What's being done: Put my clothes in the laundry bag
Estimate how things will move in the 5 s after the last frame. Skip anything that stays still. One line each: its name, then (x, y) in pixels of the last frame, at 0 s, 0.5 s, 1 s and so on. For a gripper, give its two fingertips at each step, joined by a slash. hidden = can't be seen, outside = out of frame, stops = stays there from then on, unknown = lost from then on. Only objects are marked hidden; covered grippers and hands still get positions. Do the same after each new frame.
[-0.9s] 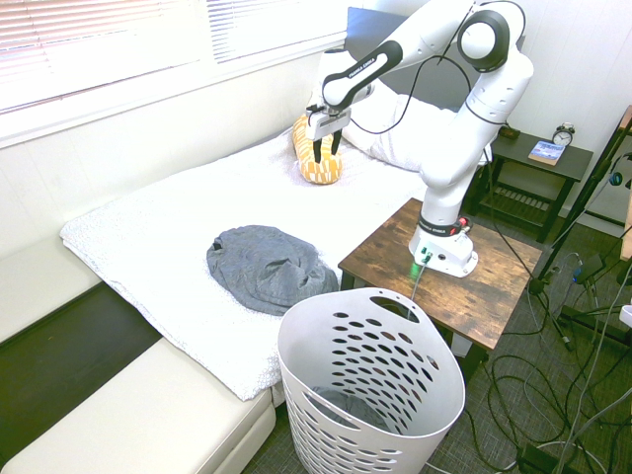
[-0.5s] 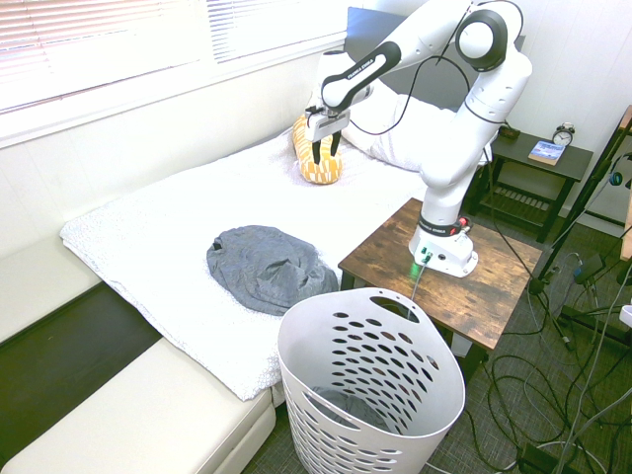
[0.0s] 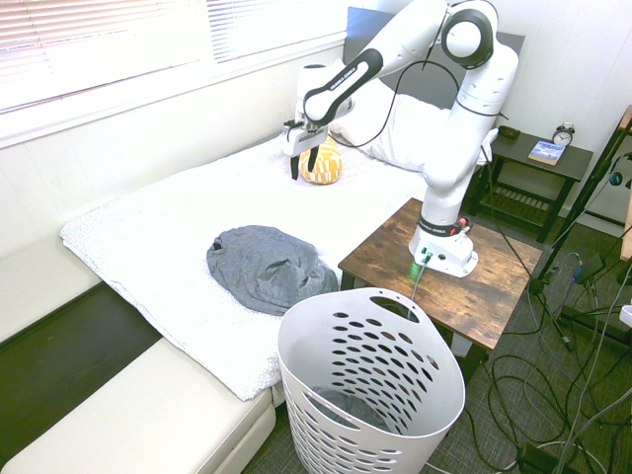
gray shirt: (271, 270) (271, 270) (271, 271) (271, 272) (272, 273) (272, 273) (272, 273) (267, 268) (249, 256) (253, 257) (281, 273)
robot gripper: (295, 180)/(310, 171) (279, 230)/(292, 221) (279, 256)/(292, 244) (280, 281)/(292, 265) (282, 287)/(292, 271) (284, 287)/(292, 272) (286, 283)/(291, 274) (277, 267)/(280, 262) (247, 228)/(251, 223) (250, 207)/(253, 202) (289, 205)/(291, 200)

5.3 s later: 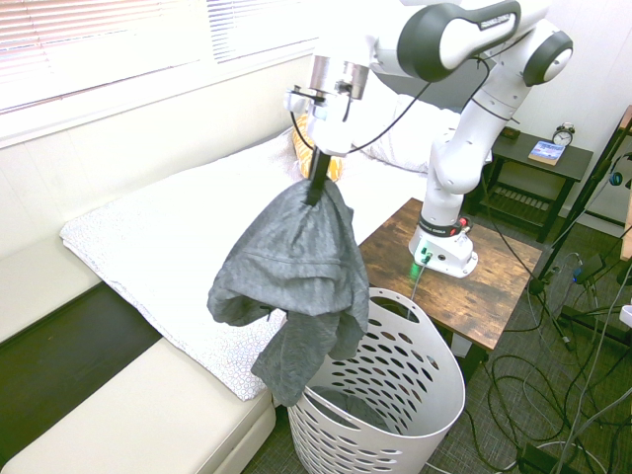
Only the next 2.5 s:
gray shirt: (295, 281) (351, 308) (364, 343) (362, 366) (359, 388) (357, 407)
robot gripper: (310, 204)/(311, 199) (382, 243)/(380, 234) (413, 295)/(407, 280) (370, 261)/(369, 246) (327, 226)/(332, 212) (292, 199)/(302, 185)

